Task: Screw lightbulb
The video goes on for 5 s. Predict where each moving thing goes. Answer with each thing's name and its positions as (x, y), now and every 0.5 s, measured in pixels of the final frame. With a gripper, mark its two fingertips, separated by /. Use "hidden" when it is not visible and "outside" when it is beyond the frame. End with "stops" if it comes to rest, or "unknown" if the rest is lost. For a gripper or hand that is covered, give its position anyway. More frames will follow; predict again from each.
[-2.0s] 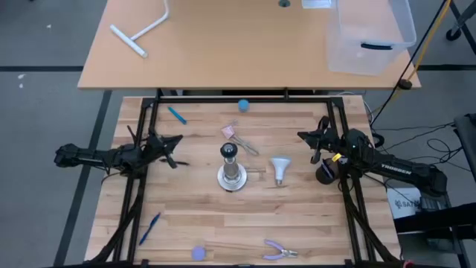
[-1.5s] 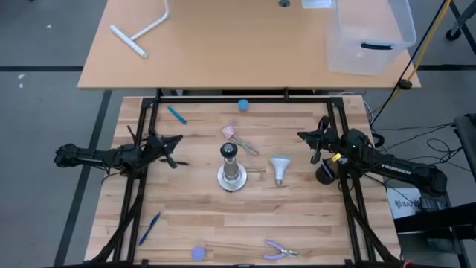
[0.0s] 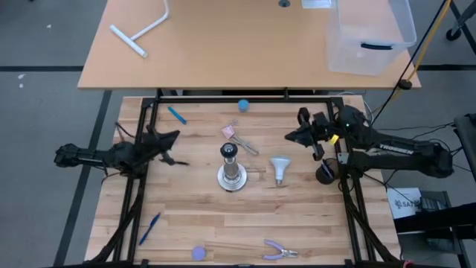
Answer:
robot's left gripper: (180, 132)/(180, 132) (172, 136)/(172, 136) (184, 145)/(184, 145) (192, 148)/(192, 148) (193, 150)/(193, 150) stops
robot's right gripper: (285, 137)/(284, 137) (271, 132)/(271, 132) (254, 120)/(254, 120) (264, 139)/(264, 139) (281, 152)/(281, 152) (275, 168)/(275, 168) (276, 179)/(280, 178) (273, 177)/(288, 176) (273, 174)/(287, 174) (272, 171)/(286, 170) (271, 167)/(281, 166)

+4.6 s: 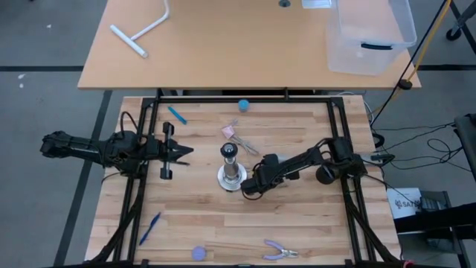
white lightbulb: (280, 168) (277, 165) (274, 160) (271, 148) (273, 124) (258, 109) (242, 120) (228, 132) (225, 136) stops
robot's right gripper: (272, 170)/(286, 169) (271, 166)/(280, 165) (268, 162)/(276, 161) (268, 147)/(276, 146) (266, 126)/(275, 124) (251, 113)/(260, 108) (232, 125)/(240, 117) (219, 138)/(225, 128) (217, 139)/(223, 130) stops

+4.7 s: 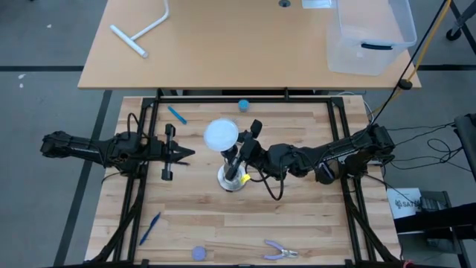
white lightbulb: (222, 137) (223, 136) (223, 136) (211, 137) (193, 142) hidden hidden hidden hidden hidden hidden
robot's left gripper: (195, 153)/(195, 153) (195, 152)/(195, 152) (186, 140)/(186, 146) (200, 127)/(200, 135) (196, 120)/(196, 122) (177, 120)/(177, 122) (179, 122)/(180, 124) (178, 123)/(179, 125) (168, 119)/(169, 120) (159, 107)/(161, 108) (153, 110)/(161, 119)
robot's right gripper: (215, 142)/(221, 132) (217, 141)/(223, 131) (217, 142)/(223, 133) (217, 144)/(223, 134) (217, 145)/(223, 135) (217, 146)/(223, 136) (217, 146)/(223, 136) (217, 147)/(223, 137) (217, 153)/(222, 142) (221, 156)/(227, 145) (234, 157)/(241, 147)

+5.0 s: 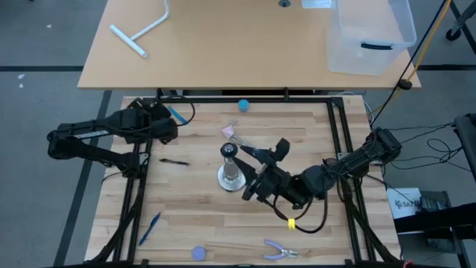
robot's left gripper: (153, 110)/(161, 119) (150, 118)/(158, 126) (143, 118)/(151, 125) (151, 118)/(159, 125) (149, 119)/(157, 126) (155, 121)/(163, 128) (166, 115)/(174, 122) (149, 108)/(159, 114) (157, 111)/(167, 116) (172, 113)/(181, 119) (175, 104)/(182, 113)
robot's right gripper: (234, 157)/(241, 147) (250, 165)/(257, 155) (253, 167)/(260, 158) (250, 170)/(257, 160) stops

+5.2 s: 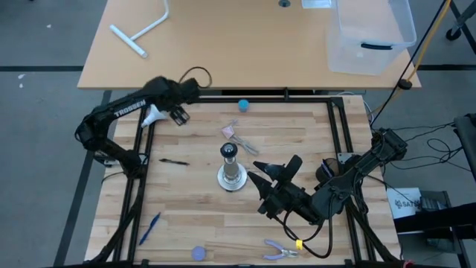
white lightbulb: (154, 115) (154, 115) (154, 115) (154, 115) (154, 115) (154, 115) (159, 117) (166, 119) (172, 125) (176, 145) (159, 158)
light blue marker: hidden hidden hidden (177, 115) (177, 115) (177, 115) (178, 115) (179, 114) (179, 114) hidden (185, 109)
black pen: (174, 162) (174, 162) (174, 162) (174, 162) (174, 162) (174, 162) (174, 162) (174, 162) (174, 162) (174, 162) (177, 173)
robot's left gripper: (162, 100)/(170, 110) (141, 101)/(151, 109) (145, 102)/(151, 106) (151, 106)/(151, 106) (152, 104)/(152, 104) (151, 105)/(151, 105) (157, 105)/(157, 105) (183, 111)/(183, 111) (175, 101)/(175, 101) (186, 106)/(186, 106) (190, 97)/(190, 97)
robot's right gripper: (249, 172)/(254, 163) (250, 176)/(255, 167) (249, 179)/(254, 169) (249, 180)/(254, 171) (249, 180)/(254, 171) (250, 184)/(255, 175) (250, 184)/(255, 175) (249, 182)/(254, 172) (248, 177)/(252, 167) (245, 166)/(250, 158) (242, 156)/(247, 148)

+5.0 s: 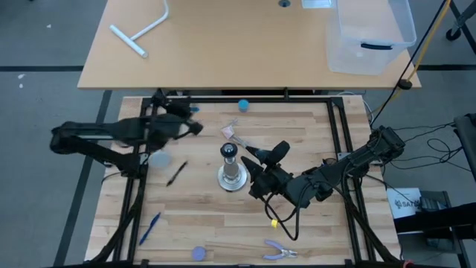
white lightbulb: (159, 158) hidden (173, 148) (175, 137) hidden hidden hidden (182, 138) (188, 136) (190, 136) hidden
robot's left gripper: (190, 97)/(190, 97) (180, 140)/(180, 140) (166, 140)/(168, 147) (161, 133)/(167, 144) (174, 135)/(181, 145) (172, 126)/(179, 136) (161, 128)/(168, 138) (166, 137)/(169, 148) (179, 134)/(182, 144) (183, 135)/(185, 141) (186, 128)/(189, 134)

